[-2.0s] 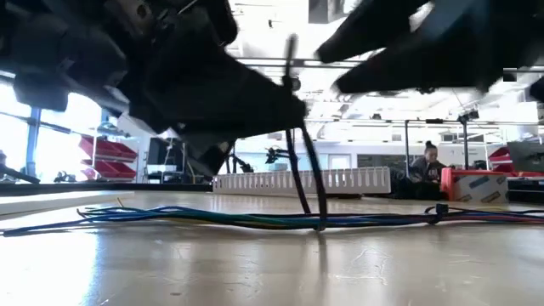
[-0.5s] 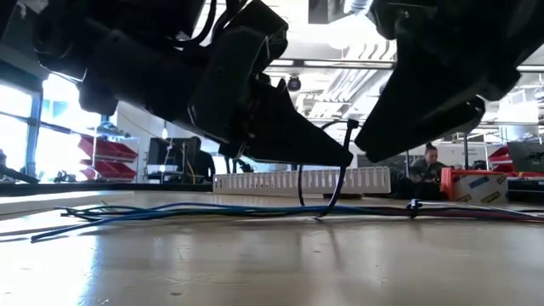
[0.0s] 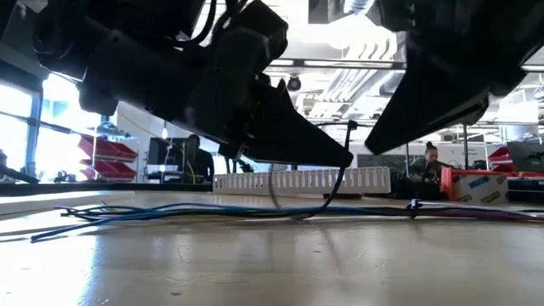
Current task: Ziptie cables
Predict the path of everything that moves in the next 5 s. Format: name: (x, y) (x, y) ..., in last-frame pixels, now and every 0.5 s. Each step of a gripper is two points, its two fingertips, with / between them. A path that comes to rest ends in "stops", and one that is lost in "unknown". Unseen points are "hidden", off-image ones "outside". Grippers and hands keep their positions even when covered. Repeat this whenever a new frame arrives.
black zip tie: (313, 165) (308, 146) (309, 150) (306, 159) (309, 155) (309, 153) (322, 147) (329, 148) (328, 158) (326, 165) (326, 165)
robot's left gripper: (351, 162)/(351, 162) (322, 170)/(324, 174) (318, 116)/(320, 117) (356, 73)/(349, 70) (357, 115)/(352, 118) (359, 109)/(357, 109) (358, 109)/(358, 109) (347, 137)/(347, 137) (345, 140)/(345, 140) stops
robot's right gripper: (369, 148)/(370, 149) (357, 112)/(357, 112) (361, 118)/(361, 118) (365, 145)/(365, 145) (369, 129)/(369, 129) (367, 127)/(367, 127) (387, 119)/(387, 119) outside outside (360, 50)/(358, 52) (356, 148)/(358, 137)

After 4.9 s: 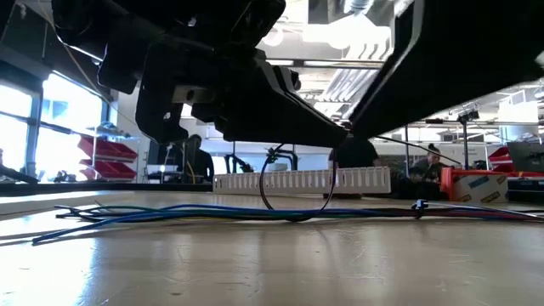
black zip tie: (326, 165) (326, 165) (341, 168) (351, 175) (352, 182) (357, 176) (368, 161) (368, 165) (364, 171) (365, 169) (373, 156)
multicolored cable bundle: (306, 213) (306, 213) (306, 213) (306, 213) (306, 212) (305, 212) (302, 210) (299, 217) (298, 222) (297, 218) (291, 201)
robot's left gripper: (345, 141)/(345, 141) (345, 140)/(345, 140) (345, 140)/(345, 140) (331, 166)/(331, 166) (331, 165)/(331, 165) (335, 155)/(335, 155) (336, 155)/(336, 155) (337, 141)/(334, 143) (358, 138)/(343, 145) (371, 151)/(368, 153) (356, 147)/(356, 148)
robot's right gripper: (354, 134)/(353, 124) (358, 146)/(360, 142) (401, 153)/(401, 153) outside (362, 135)/(362, 130) (345, 160)/(347, 155) (385, 158)/(385, 158) (443, 162)/(443, 162) (368, 150)/(368, 150) (372, 148)/(372, 148) (462, 172)/(462, 172)

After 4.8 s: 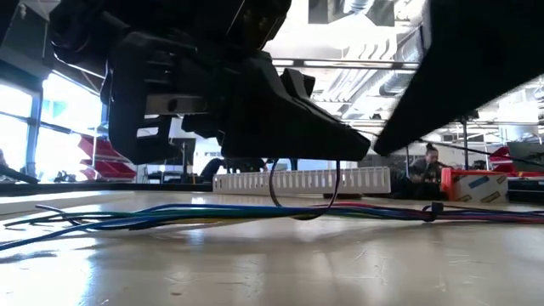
black zip tie: (369, 165) (380, 142) (380, 145) (377, 151) (377, 150) (377, 149) (377, 149) (376, 152) (374, 155) (370, 156) (363, 153)
multicolored cable bundle: (296, 213) (285, 182) (279, 177) (279, 181) (279, 180) (279, 179) (279, 179) (277, 182) (276, 185) (276, 195) (277, 209)
black zip tie: (474, 211) (462, 190) (451, 193) (447, 201) (447, 201) (447, 201) (447, 201) (447, 203) (447, 205) (449, 209) (453, 214)
robot's left gripper: (369, 150)/(369, 150) (319, 142)/(319, 142) (311, 162)/(311, 162) (314, 157)/(314, 157) (313, 158)/(313, 158) (314, 156)/(314, 156) (314, 156)/(314, 156) (313, 158)/(313, 158) (309, 168)/(309, 168) (300, 186)/(287, 191) (294, 198)/(281, 202)
robot's right gripper: (386, 154)/(386, 154) outside outside (392, 139)/(386, 135) (333, 135)/(335, 132) (321, 175)/(323, 169) (314, 152)/(318, 148) (311, 140)/(312, 140) (414, 171)/(414, 171) (423, 178)/(423, 178) (420, 163)/(420, 163)

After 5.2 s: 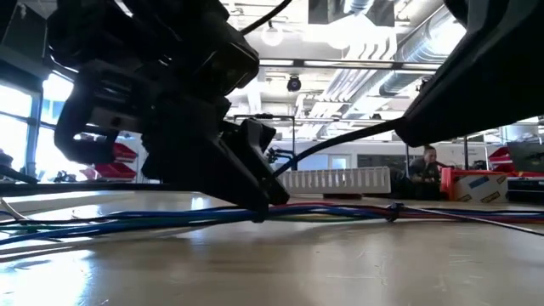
black zip tie: (360, 150) (363, 157) (366, 162) (369, 173) (367, 172) (363, 170) (353, 160) (349, 147) (350, 144) (347, 145) (349, 160)
robot's left gripper: (287, 204)/(271, 206) (277, 205)/(275, 206) (284, 205)/(284, 205) (286, 205)/(286, 205) (284, 206)/(284, 206) (295, 193)/(282, 197) (290, 194)/(287, 195) (281, 199)/(278, 200) (285, 196)/(270, 198) (290, 180)/(284, 180) (272, 214)/(270, 215)
robot's right gripper: (405, 135)/(405, 135) (425, 153)/(425, 153) (432, 154)/(425, 146) (293, 179)/(310, 163) (297, 181)/(299, 179) (303, 182)/(303, 182) (287, 168)/(287, 167) (291, 156)/(291, 156) (292, 157)/(292, 157) (292, 157)/(292, 157) (310, 167)/(310, 167)

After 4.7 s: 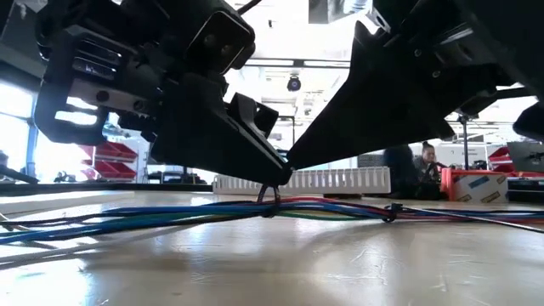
black zip tie: (345, 146) (352, 168) (360, 191) (366, 208) (367, 209) (369, 210) (371, 214) (374, 224) stops
robot's left gripper: (288, 180)/(287, 180) (266, 220)/(265, 221) (264, 224)/(263, 224) (268, 222)/(267, 222) (267, 223)/(266, 223) (264, 227)/(263, 227) (259, 235)/(258, 236) (260, 235)/(259, 235) stops
robot's right gripper: (292, 157)/(292, 157) (365, 187)/(365, 187) (465, 179)/(465, 179) (332, 159)/(340, 149) (276, 229)/(292, 217) (294, 211)/(295, 211) (400, 233)/(400, 233) (339, 163)/(345, 151) (257, 241)/(277, 232) (279, 226)/(283, 224) (292, 228)/(292, 228)

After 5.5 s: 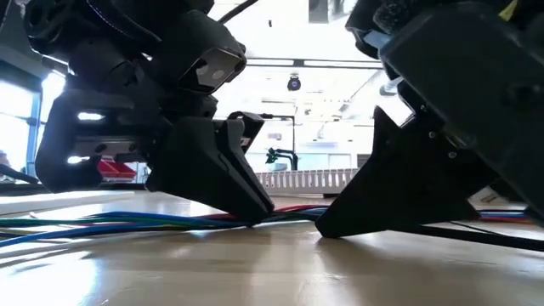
black zip tie: (381, 227) (372, 172) (374, 221) (374, 221) (374, 221) (374, 221) (374, 221) (374, 221) (374, 221) (374, 220) (374, 214)
multicolored cable bundle: (274, 218) (274, 220) (274, 221) (274, 221) (274, 221) (274, 221) (274, 221) (274, 221) (274, 221) (274, 220) (276, 204)
black zip tie: (444, 220) (442, 218) (442, 218) (442, 218) (442, 218) (442, 218) (442, 218) (442, 218) (445, 218) (445, 219) (436, 166)
white slotted cable duct: (302, 182) (302, 182) (302, 182) (294, 179) (286, 176) (280, 166) (288, 188) stops
robot's left gripper: (264, 225)/(263, 226) (272, 115)/(264, 117) (273, 137)/(275, 139) (283, 179)/(282, 182) (267, 185)/(266, 185) (251, 165)/(251, 165) (259, 199)/(259, 199) (261, 133)/(256, 129) (155, 125)/(133, 120) (150, 224)/(114, 215) (167, 274)/(146, 274)
robot's right gripper: (332, 238)/(332, 238) (378, 166)/(377, 160) (472, 15)/(454, 29) outside/(463, 18) outside/(464, 18) outside outside outside outside outside outside

